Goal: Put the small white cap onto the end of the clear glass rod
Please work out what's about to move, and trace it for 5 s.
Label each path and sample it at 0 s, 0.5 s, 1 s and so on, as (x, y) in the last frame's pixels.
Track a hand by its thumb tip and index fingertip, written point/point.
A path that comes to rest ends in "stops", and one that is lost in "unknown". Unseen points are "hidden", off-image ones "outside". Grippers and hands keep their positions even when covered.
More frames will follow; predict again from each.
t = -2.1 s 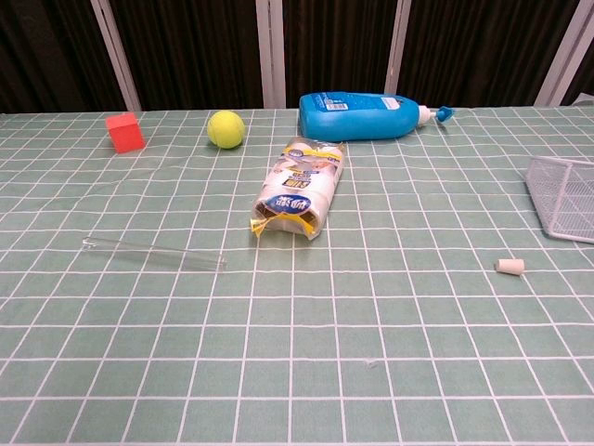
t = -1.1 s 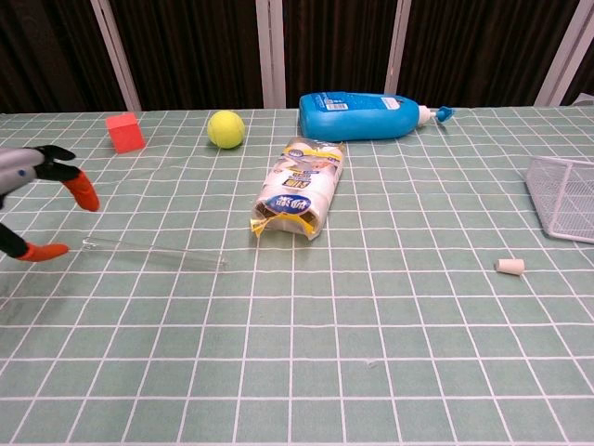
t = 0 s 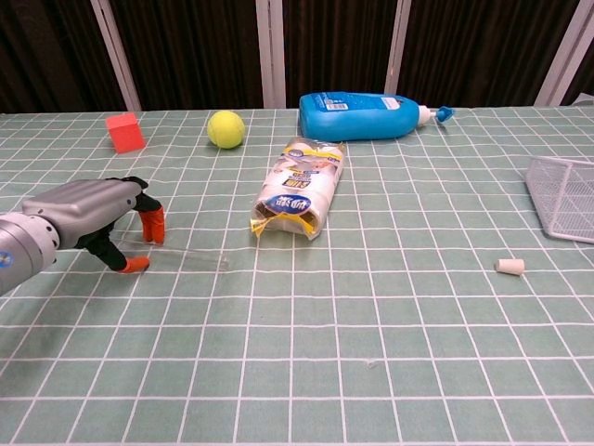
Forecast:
clear glass tube: (158, 254) (161, 254) (171, 227) (192, 182) (202, 152) (206, 148) (205, 151) (202, 151) (199, 152) (195, 151) (194, 151)
left robot hand: (148, 262)/(159, 242) (149, 259)/(160, 244) (160, 235)/(169, 219) (178, 192)/(186, 176) (187, 163)/(195, 145) (190, 159)/(198, 141) (189, 162)/(198, 145) (186, 162)/(196, 144) (184, 163)/(194, 146) (179, 163)/(189, 146) (179, 163)/(188, 146)
right robot hand: outside outside outside outside (552, 264)/(533, 223) (545, 272)/(529, 236) (533, 278)/(522, 247) (523, 279)/(514, 248) (521, 277)/(515, 251) (517, 277)/(515, 253) (516, 270)/(515, 252)

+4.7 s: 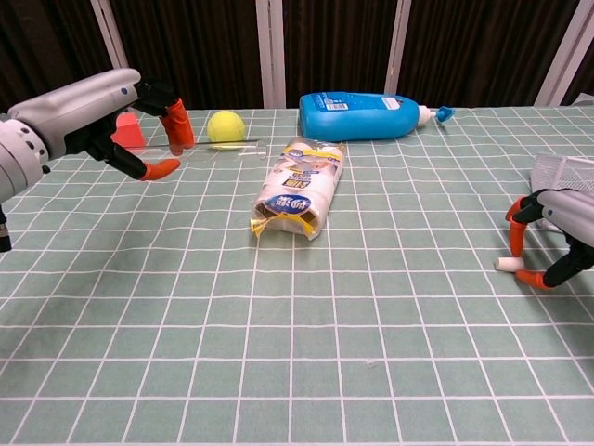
clear glass tube: (194, 151) (194, 151) (208, 153) (238, 151) (257, 151) (271, 151) (279, 152) (281, 152) (282, 154) (284, 157) (290, 160)
small white cap: (509, 265) (507, 259) (505, 211) (487, 117) (456, 92) (424, 89) (400, 94) (387, 99) (379, 102) (381, 100) (376, 107)
left robot hand: (179, 163)/(188, 146) (179, 163)/(188, 146) (192, 166)/(200, 148) (227, 165)/(231, 148) (248, 165)/(250, 149) (264, 167)/(264, 151) (274, 168)/(273, 154) (276, 168)/(274, 154) (277, 169)/(274, 155) (279, 171)/(277, 157) (284, 174)/(282, 161)
right robot hand: (517, 273)/(516, 255) (515, 269)/(514, 250) (512, 222)/(513, 203) (496, 128)/(495, 106) (467, 102)/(463, 79) (436, 98)/(428, 76) (413, 103)/(405, 80) (399, 108)/(391, 85) (391, 111)/(383, 88) (392, 108)/(385, 86) (387, 116)/(381, 93)

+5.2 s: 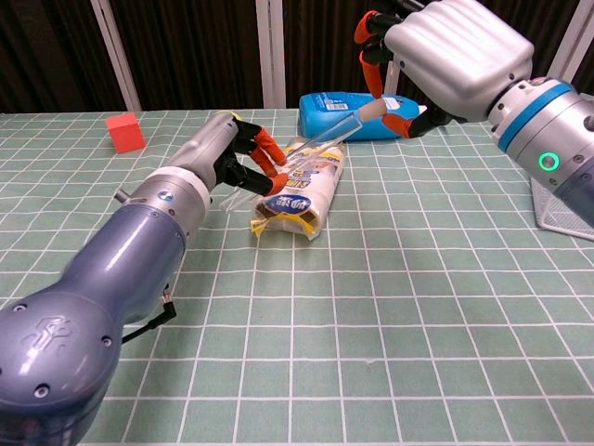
clear glass tube: (291, 161) (297, 165) (298, 167) (302, 166) (304, 162) (307, 156) (292, 174) (250, 218) (220, 255) (188, 265) (186, 266)
small white cap: (372, 110) (374, 112) (374, 116) (374, 121) (375, 120) (382, 121) (370, 168) (329, 226) (292, 269) (265, 263) (264, 264)
left robot hand: (286, 176)/(283, 163) (291, 179)/(289, 166) (294, 181)/(291, 168) (298, 179)/(296, 166) (301, 175)/(298, 163) (301, 170)/(299, 156) (277, 186)/(278, 171) (237, 226)/(241, 209) (205, 260)/(212, 242) (178, 268)/(184, 245) (156, 252)/(166, 185)
right robot hand: (384, 119)/(378, 97) (385, 122)/(379, 99) (385, 125)/(379, 103) (385, 128)/(376, 108) (385, 128)/(370, 96) (395, 129)/(349, 42) (423, 120)/(379, 25) (441, 108)/(400, 7) (447, 107)/(406, 4) (451, 118)/(411, 17) (491, 124)/(459, 15)

